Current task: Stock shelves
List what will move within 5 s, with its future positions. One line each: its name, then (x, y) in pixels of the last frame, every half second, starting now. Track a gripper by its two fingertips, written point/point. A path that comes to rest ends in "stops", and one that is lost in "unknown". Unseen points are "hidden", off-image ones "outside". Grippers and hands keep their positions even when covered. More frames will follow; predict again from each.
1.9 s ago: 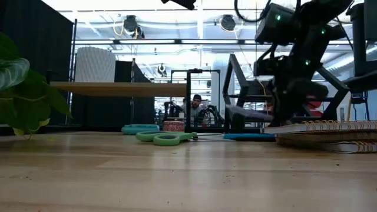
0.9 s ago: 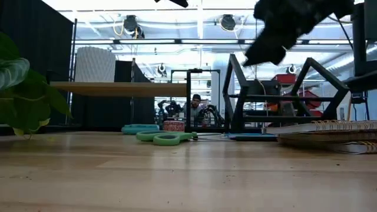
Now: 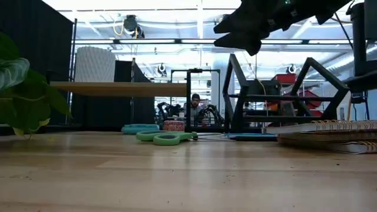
left gripper: outside outside (114, 26)/(123, 28) (108, 34)/(118, 35) (103, 42)/(114, 43) (101, 50)/(111, 51) (102, 54)/(110, 54) (104, 55)/(109, 55) (106, 54)/(109, 54) (106, 51)/(110, 51) (107, 49)/(112, 49)
right gripper: (213, 44)/(213, 30) (214, 45)/(214, 32) (217, 51)/(217, 37) (216, 50)/(216, 36) (216, 54)/(215, 39) (215, 62)/(214, 47) stops

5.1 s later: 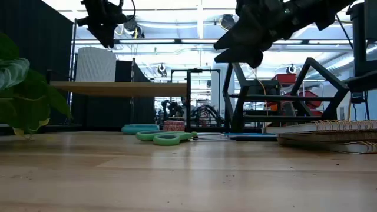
pink pen: hidden hidden hidden hidden hidden hidden hidden hidden (104, 44) (130, 8) (176, 7)
left gripper: (107, 48)/(112, 48) (106, 48)/(112, 48) (106, 48)/(112, 48) (114, 45)/(121, 45) (110, 55)/(118, 55) (105, 57)/(110, 57) (105, 57)/(107, 57) (107, 55)/(109, 55) (112, 26)/(115, 26) outside outside
right gripper: (214, 60)/(213, 47) (212, 62)/(211, 52) (211, 64)/(208, 57) (212, 67)/(209, 61) (212, 67)/(209, 61) (212, 67)/(208, 61) (212, 67)/(208, 61) (212, 67)/(208, 61) (210, 61)/(206, 54) (204, 29)/(200, 23) (204, 25)/(199, 12)

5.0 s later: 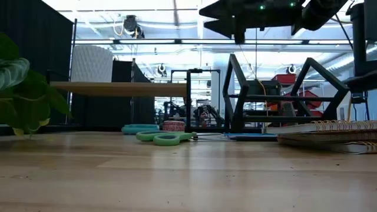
pink pen: (176, 7) (207, 21) (220, 62) (233, 102) (244, 135) stops
left gripper: outside (203, 0)/(207, 0) (194, 13)/(197, 12) (184, 26)/(188, 24) (172, 37)/(176, 35) (148, 38)/(153, 37) (124, 39)/(131, 39) (105, 42)/(113, 43) (96, 49)/(105, 51) (94, 58)/(104, 59) (96, 62)/(102, 62)
right gripper: (204, 25)/(199, 12) (201, 34)/(200, 24) (225, 69)/(225, 62) (249, 105)/(251, 100) (265, 130)/(268, 127) (250, 117)/(251, 113) (235, 103)/(234, 100) (226, 95)/(224, 91) stops

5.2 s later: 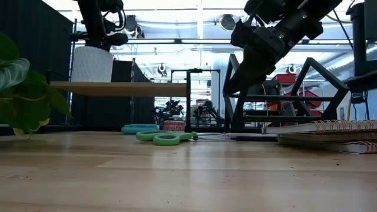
black pen: hidden hidden (104, 55) (118, 35) (140, 1) (193, 5) (205, 14) (216, 23) (230, 58) (246, 111) (248, 133)
left gripper: (98, 62)/(101, 62) (101, 55)/(104, 55) (104, 48)/(107, 47) outside outside (190, 0)/(193, 0) (195, 1)/(199, 0) (201, 2)/(205, 0) (199, 10)/(203, 7) (191, 23)/(195, 17) (191, 25)/(194, 19)
right gripper: (226, 95)/(224, 92) (226, 95)/(224, 92) (226, 95)/(224, 92) (220, 76)/(218, 69) (209, 43)/(208, 32) (203, 11)/(203, 0) (212, 23)/(212, 15) (221, 35)/(220, 31) (236, 67)/(235, 64) (255, 112)/(256, 108) (259, 123)/(261, 118)

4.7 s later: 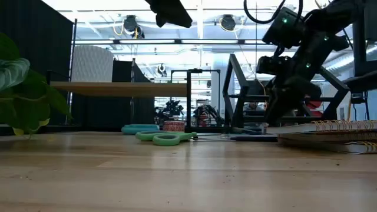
black pen: (253, 132) (245, 133) stops
left gripper: (188, 28)/(192, 22) (192, 24)/(196, 17) (167, 24)/(174, 21) (134, 26)/(146, 27) (119, 37)/(130, 40) (112, 45)/(124, 47) (110, 50)/(123, 52) (110, 51)/(122, 55) (107, 48)/(120, 49) stops
right gripper: (262, 130)/(264, 126) (258, 119)/(259, 113) (247, 106)/(248, 101) (236, 93)/(234, 89) (231, 94)/(228, 88) (230, 97)/(227, 91) (227, 95)/(224, 88) (226, 94)/(223, 87) (226, 94)/(223, 86) (225, 92)/(222, 83) (224, 90)/(221, 81)

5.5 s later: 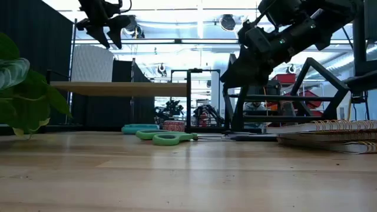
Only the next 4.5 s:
light gray pen: hidden hidden hidden hidden hidden hidden hidden hidden (104, 42) (121, 5)
left gripper: (108, 49)/(121, 49) (108, 48)/(121, 48) (108, 48)/(121, 46) (104, 51)/(118, 52) (104, 53)/(115, 55) (106, 54)/(114, 56) (108, 54)/(113, 55) (110, 49)/(112, 49) (110, 25)/(113, 25) outside
right gripper: (224, 88)/(220, 79) (223, 86)/(219, 77) (222, 84)/(217, 75) (222, 84)/(217, 75) (222, 84)/(218, 75) (222, 84)/(218, 75) (222, 84)/(218, 75) (222, 83)/(218, 74) (220, 79)/(216, 72) (206, 46)/(203, 37)

